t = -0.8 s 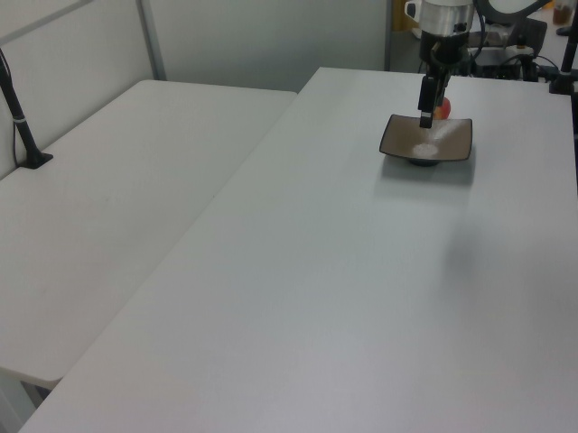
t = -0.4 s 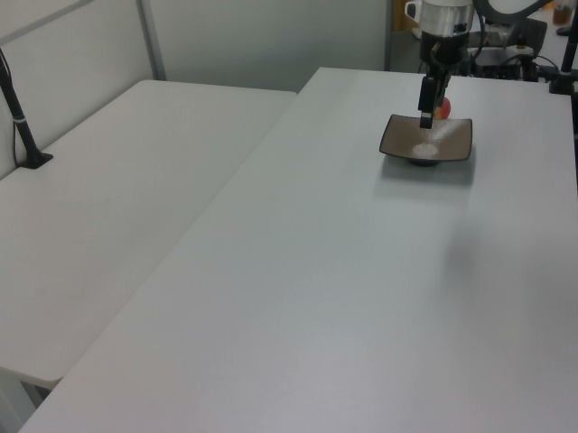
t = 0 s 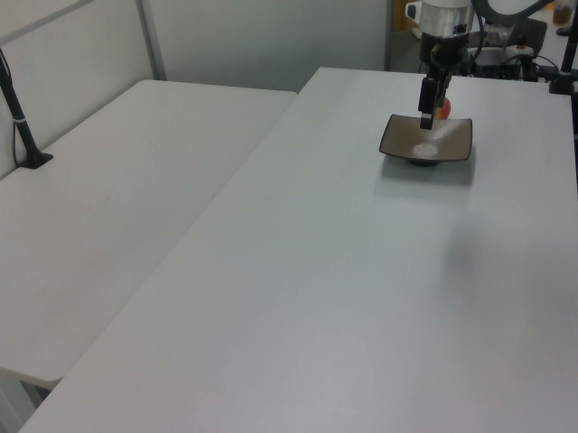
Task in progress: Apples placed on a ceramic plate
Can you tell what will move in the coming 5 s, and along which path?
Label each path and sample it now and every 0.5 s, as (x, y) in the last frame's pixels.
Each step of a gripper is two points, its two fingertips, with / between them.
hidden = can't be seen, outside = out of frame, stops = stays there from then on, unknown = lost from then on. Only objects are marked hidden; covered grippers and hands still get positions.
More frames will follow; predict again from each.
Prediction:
red apple: (436, 109) (436, 109) (436, 109) (436, 109) (436, 109) (436, 109) (436, 109) (433, 102) (424, 88) (420, 93) (426, 125)
gripper: (437, 108)/(426, 127) (444, 92)/(429, 109) (458, 66)/(432, 77) (468, 66)/(436, 68) (463, 80)/(431, 75) (453, 102)/(423, 96) (452, 112)/(423, 106) (447, 109)/(423, 105) (433, 85)/(410, 78) (435, 90)/(410, 86) (439, 107)/(407, 105)

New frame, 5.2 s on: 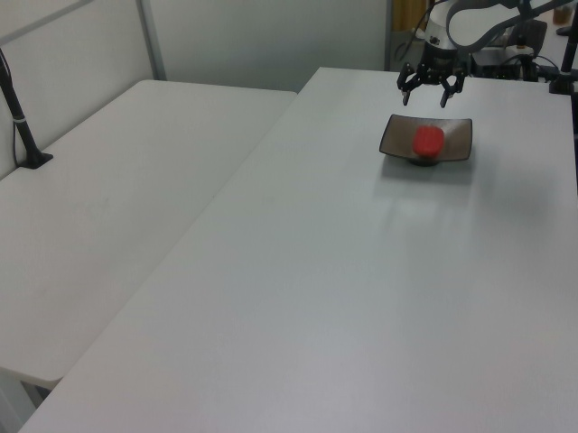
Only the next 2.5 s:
red apple: (428, 142) (425, 131) (431, 133) (436, 133) (424, 136) (426, 135)
gripper: (441, 106)/(406, 104) (446, 102)/(412, 104) (452, 93)/(424, 105) (449, 91)/(438, 109) (443, 97)/(434, 114) (442, 101)/(433, 118)

